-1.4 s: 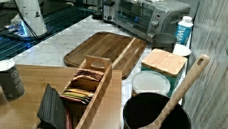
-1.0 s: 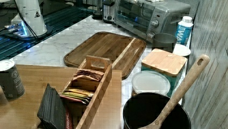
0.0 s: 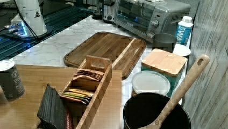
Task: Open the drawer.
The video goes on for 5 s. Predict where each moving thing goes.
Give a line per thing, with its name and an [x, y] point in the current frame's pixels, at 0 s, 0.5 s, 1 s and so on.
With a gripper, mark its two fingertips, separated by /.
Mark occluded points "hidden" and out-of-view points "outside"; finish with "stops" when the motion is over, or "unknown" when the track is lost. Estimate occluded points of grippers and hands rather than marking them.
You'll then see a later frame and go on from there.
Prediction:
wooden drawer: hidden hidden hidden hidden hidden hidden hidden hidden hidden [60, 72] [63, 66]
black robot gripper: outside outside [77, 39]/[85, 32] [73, 47]/[81, 39] [67, 62]/[75, 52] [64, 69]/[72, 59] [65, 72]/[73, 63] [65, 72]/[74, 64] [68, 64]/[76, 56] [70, 57]/[78, 49] [73, 51]/[80, 45]

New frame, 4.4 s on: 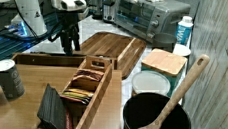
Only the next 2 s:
wooden drawer: [60, 73] [63, 67] [66, 61] [67, 58] [67, 58]
black robot gripper: [70, 58]/[78, 50] [73, 53]/[80, 46] [75, 47]/[82, 41] [77, 45]/[83, 39] [77, 45]/[82, 40]

